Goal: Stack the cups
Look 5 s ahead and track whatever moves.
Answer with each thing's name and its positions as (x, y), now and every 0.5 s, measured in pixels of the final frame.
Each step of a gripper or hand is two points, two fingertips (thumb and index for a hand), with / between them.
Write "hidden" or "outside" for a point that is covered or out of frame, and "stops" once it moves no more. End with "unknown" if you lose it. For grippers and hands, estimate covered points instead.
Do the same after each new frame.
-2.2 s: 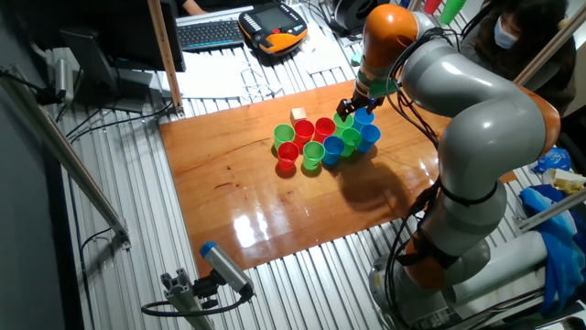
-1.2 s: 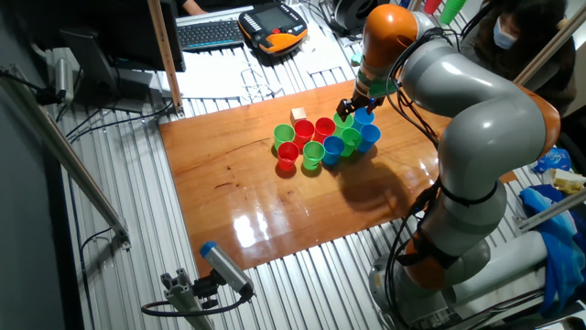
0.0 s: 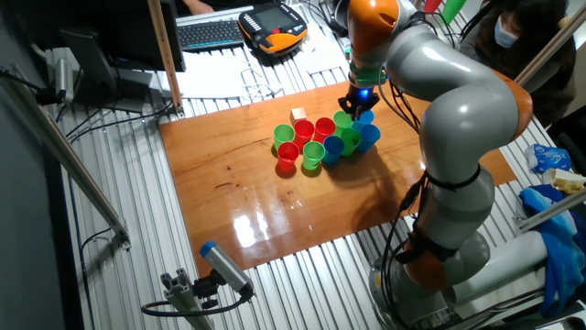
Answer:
gripper: (350, 119)/(356, 118) (353, 118)/(353, 118) (353, 119)/(353, 119) (353, 118)/(353, 118) (353, 119)/(353, 119) (353, 119)/(353, 119) (339, 113)/(346, 115) (323, 121)/(335, 128) (311, 130)/(315, 133) (305, 135)/(305, 135) (305, 135)/(305, 135)

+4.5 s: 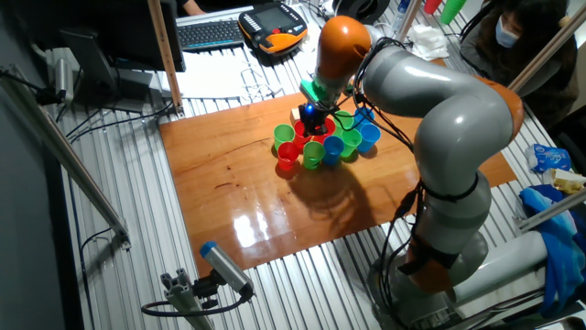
red plastic cup: (287, 156) (287, 156) (287, 156) (287, 156) (287, 156) (287, 156) (287, 156) (287, 156) (289, 155) (291, 153) (296, 147)
gripper: (305, 135)/(305, 135) (305, 136)/(305, 136) (304, 134)/(305, 136) (295, 132)/(298, 138) (289, 133)/(292, 142) (285, 134)/(289, 145) (284, 135)/(288, 147) (283, 139)/(287, 150) (285, 144)/(287, 149) (286, 141)/(287, 142) (293, 133)/(294, 134)

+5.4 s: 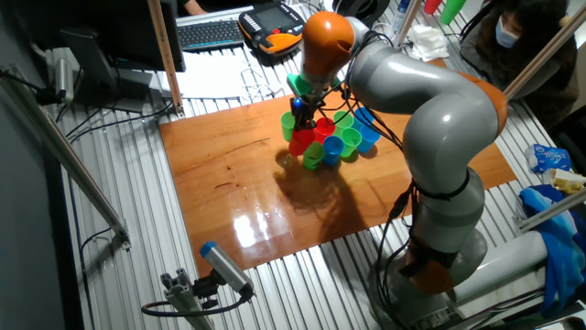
green plastic cup: (290, 126) (298, 123) (303, 123) (304, 122) (302, 123) (301, 125) (299, 128) (299, 130) (300, 135) stops
red plastic cup: (301, 141) (310, 138) (315, 137) (316, 136) (314, 139) (313, 140) (311, 144) (311, 146) (313, 153) stops
gripper: (297, 128)/(297, 129) (305, 124)/(306, 125) (310, 123)/(310, 124) (311, 122)/(311, 123) (309, 125)/(309, 126) (308, 126)/(308, 127) (306, 129)/(307, 130) (305, 132)/(305, 133) (304, 131)/(305, 133) (301, 128)/(306, 135) (301, 128)/(309, 138)

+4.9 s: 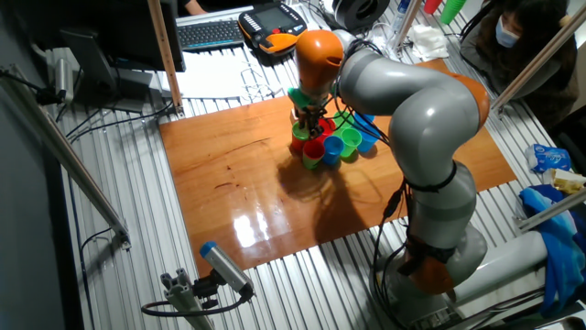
green plastic cup: (301, 135) (301, 135) (301, 136) (301, 137) (300, 137) (298, 135) (299, 129) (306, 122) (316, 120) (319, 120) (323, 120)
red plastic cup: (313, 153) (313, 153) (313, 154) (313, 153) (313, 152) (311, 150) (313, 143) (322, 136) (331, 134) (334, 134) (337, 135)
red plastic cup: (300, 138) (300, 139) (300, 139) (300, 140) (299, 140) (297, 138) (298, 133) (306, 126) (316, 123) (319, 123) (322, 124)
green plastic cup: (312, 156) (312, 156) (312, 156) (312, 155) (312, 154) (310, 152) (312, 146) (321, 139) (330, 137) (333, 137) (336, 137)
gripper: (301, 128)/(309, 137) (302, 131)/(309, 141) (304, 135)/(311, 145) (306, 140)/(310, 144) (307, 141)/(308, 143) (304, 138)/(306, 140) (306, 131)/(307, 132) (315, 124)/(316, 125) (323, 121)/(324, 123) (329, 121)/(330, 123) (331, 122)/(332, 123)

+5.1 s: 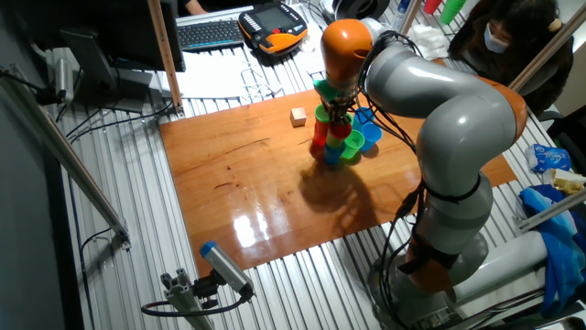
red plastic cup: (338, 135) (338, 135) (338, 136) (338, 136) (337, 136) (337, 137) (337, 137) (337, 137) (336, 137) (334, 140) (332, 148)
green plastic cup: (337, 138) (337, 138) (337, 138) (337, 139) (336, 139) (336, 139) (336, 139) (336, 139) (335, 140) (333, 142) (331, 150)

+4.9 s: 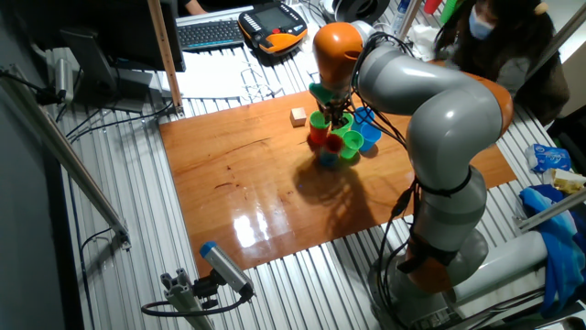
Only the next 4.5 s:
human hand: outside outside (372, 144)/(354, 151) (377, 143)/(364, 150) (382, 121)/(372, 127) (402, 102)/(393, 109) (433, 78)/(423, 87) (464, 54)/(453, 64) (487, 47)/(479, 56) (505, 51)/(502, 57)
gripper: (327, 122)/(332, 128) (326, 122)/(331, 128) (323, 119)/(328, 125) (320, 120)/(322, 122) stops

